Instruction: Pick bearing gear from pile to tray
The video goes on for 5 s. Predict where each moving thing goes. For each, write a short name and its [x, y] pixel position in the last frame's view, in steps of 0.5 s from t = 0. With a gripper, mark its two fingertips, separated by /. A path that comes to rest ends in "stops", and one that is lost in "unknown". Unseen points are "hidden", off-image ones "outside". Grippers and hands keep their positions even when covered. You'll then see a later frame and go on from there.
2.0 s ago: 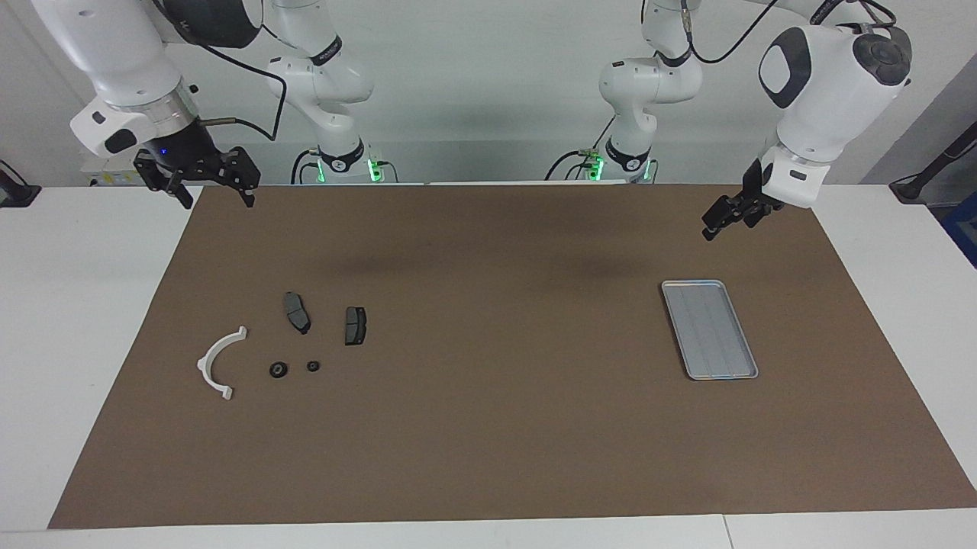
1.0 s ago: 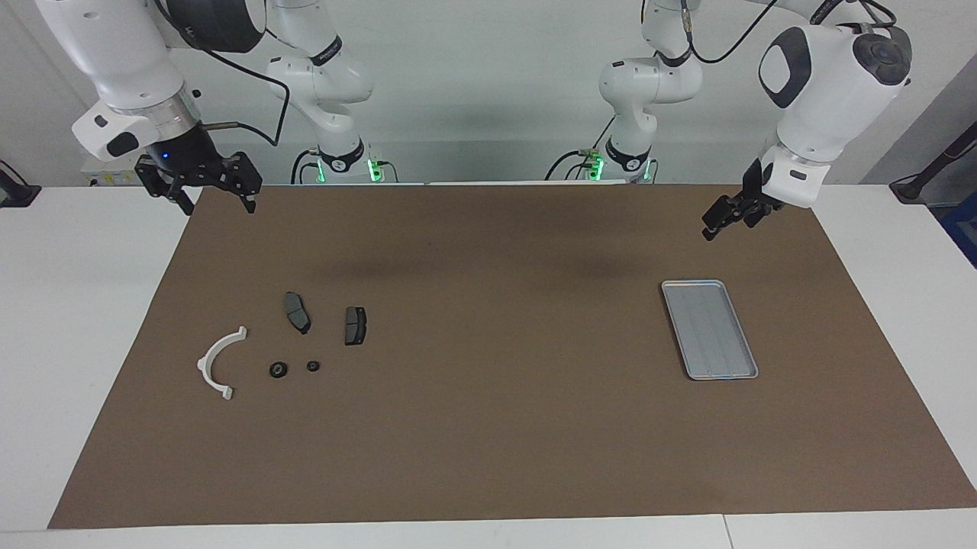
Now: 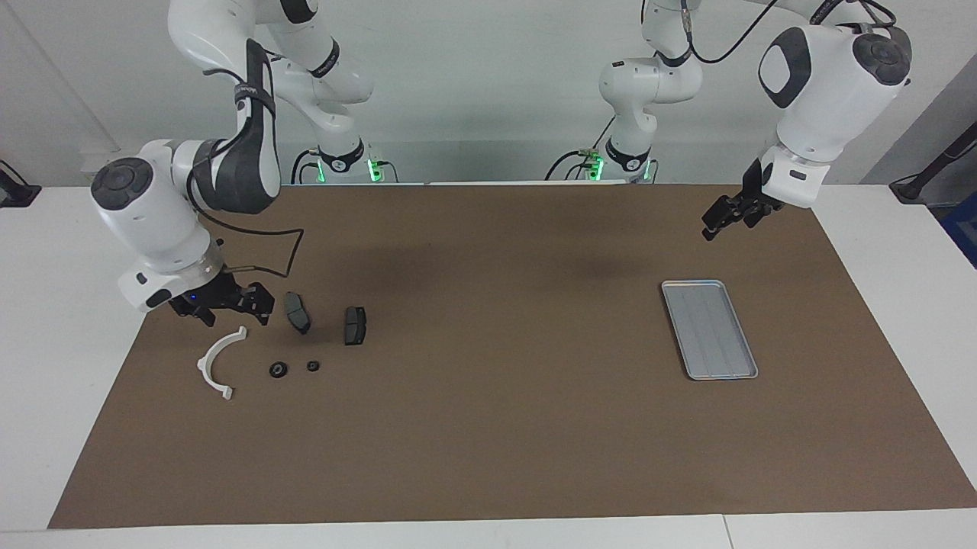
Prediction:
larger black bearing gear: [278, 369] [278, 369] [278, 369] [278, 369] [278, 369] [275, 370] [292, 361] [372, 329] [459, 296] [501, 285] [499, 300]
robot's right gripper: [213, 322]/[263, 321] [229, 351]/[276, 350] [240, 369]/[285, 368] [243, 371]/[288, 369] [252, 372]/[293, 369] [264, 371]/[286, 370] [270, 366]/[288, 365] [379, 329]/[398, 330] [473, 283]/[489, 284] [493, 288]/[508, 288] [492, 303]/[507, 303]

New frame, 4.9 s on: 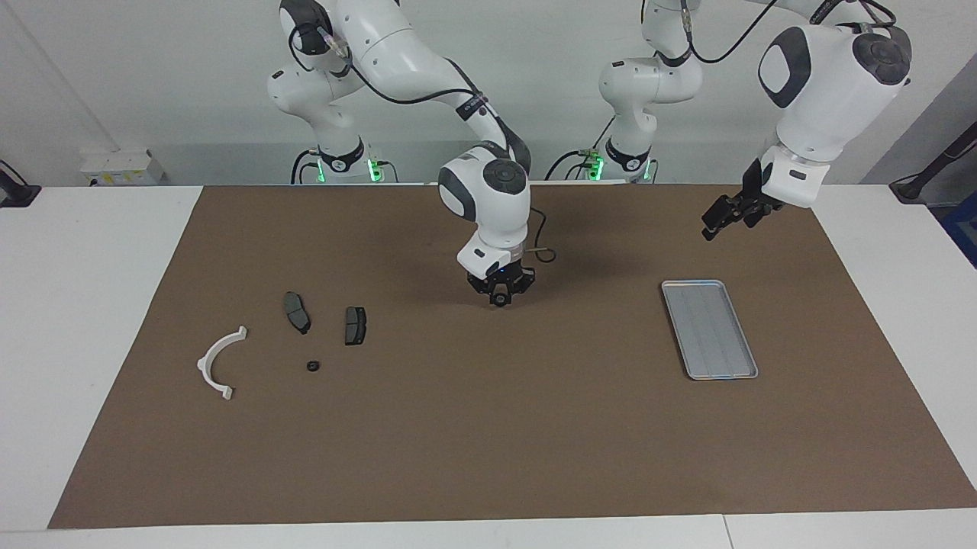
robot's left gripper: [710, 236]/[748, 224] [710, 236]/[748, 224] [708, 236]/[747, 225] [699, 237]/[739, 226] [616, 261]/[656, 248] [533, 299]/[571, 282] [493, 319]/[529, 303] [476, 309]/[511, 296] [476, 312]/[511, 298] [479, 312]/[507, 301] [487, 310]/[500, 304]
robot's right gripper: [493, 302]/[508, 302] [490, 303]/[504, 303] [487, 304]/[503, 304] [461, 310]/[498, 312] [345, 354]/[388, 352] [299, 365]/[342, 360] [294, 367]/[334, 362] [294, 373]/[331, 368] [300, 372]/[330, 368] [311, 371]/[322, 369] [297, 368]/[310, 366]

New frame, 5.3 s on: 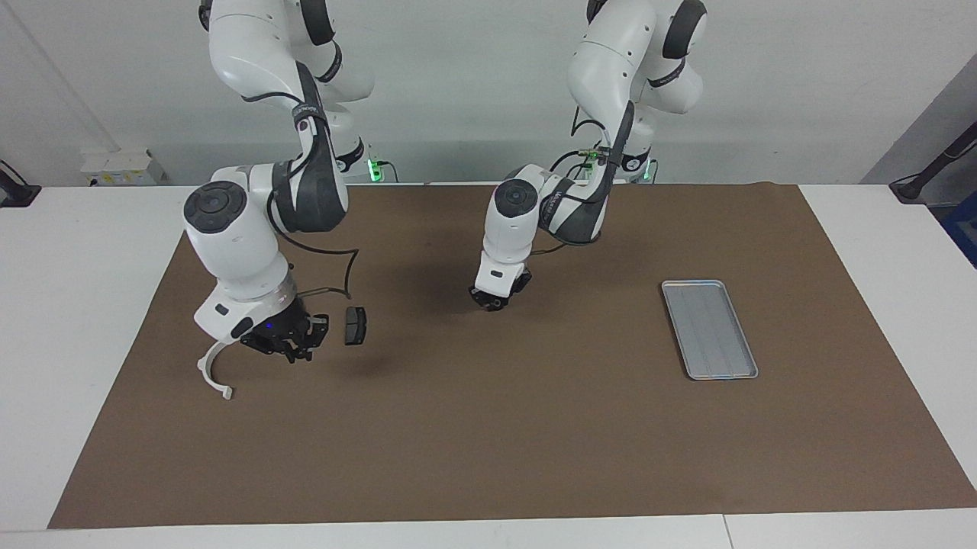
larger black bearing gear: [493, 303] [525, 302] [614, 292] [675, 293] [688, 295] stops
smaller black bearing gear: [301, 355] [342, 348] [382, 333] [446, 304] [493, 287] [503, 294] stops
robot's left gripper: [488, 309]/[501, 304] [520, 308]/[533, 302] [614, 296]/[628, 291] [682, 296]/[695, 293] [679, 302]/[692, 299] [682, 304]/[695, 301] [679, 304]/[692, 301] [677, 305]/[692, 301] [677, 304]/[712, 296] [629, 302]/[664, 291] [543, 302]/[579, 287]
robot's right gripper: [294, 359]/[307, 357] [337, 351]/[350, 350] [353, 345]/[366, 345] [444, 306]/[456, 307] [497, 284]/[508, 286] [498, 301]/[508, 303] [497, 304]/[507, 306] [494, 305]/[505, 307] [479, 306]/[512, 313] [393, 324]/[433, 321] [241, 293]/[294, 285]

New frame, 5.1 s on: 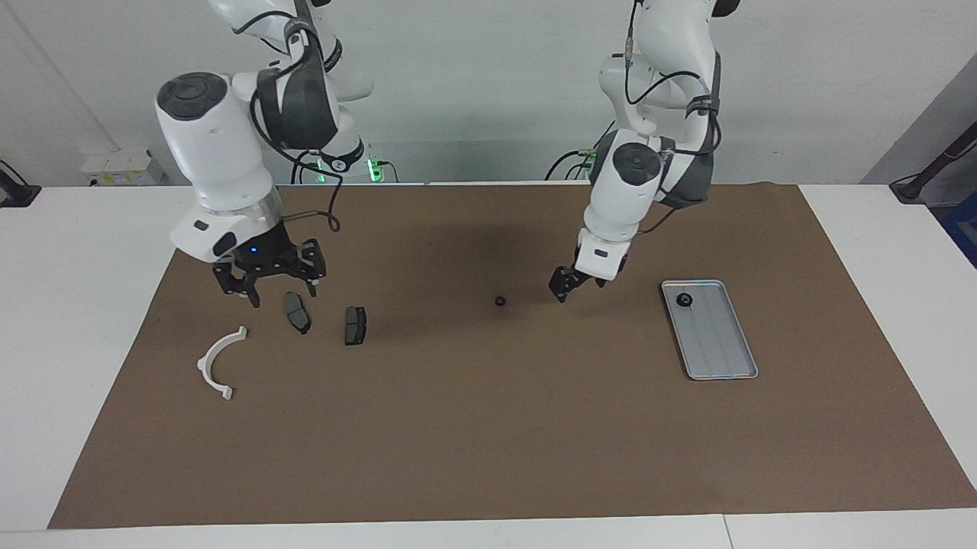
smaller black bearing gear: [499, 300] [499, 300] [499, 300] [497, 302] [498, 301] [512, 301] [597, 309] [676, 320] [699, 326] [705, 329] [708, 334]
robot's left gripper: [532, 304]/[567, 288] [478, 307]/[514, 292] [483, 308]/[516, 293] [486, 308]/[511, 297] [492, 305]/[500, 301] [509, 305]/[517, 301] [600, 314]/[609, 309] [679, 323]/[688, 319] [702, 331]/[710, 327] [708, 335]/[716, 331] [710, 341]/[717, 337]
robot's right gripper: [230, 287]/[284, 280] [199, 240]/[257, 233] [197, 236]/[254, 234] [198, 232]/[254, 231] [196, 222]/[252, 221] stops

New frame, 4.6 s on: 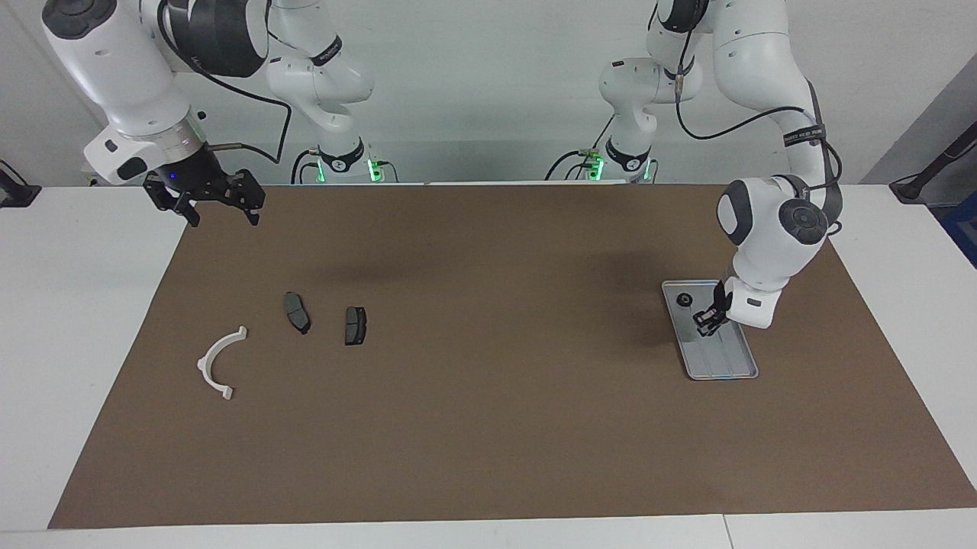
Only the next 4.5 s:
robot's left gripper: [709, 336]/[717, 332] [709, 342]/[716, 338] [701, 345]/[722, 333] [714, 331]/[747, 313] [730, 264]/[768, 247] [722, 233]/[763, 218] [716, 232]/[757, 218] [716, 234]/[756, 221] [719, 240]/[760, 227] [719, 240]/[762, 230]

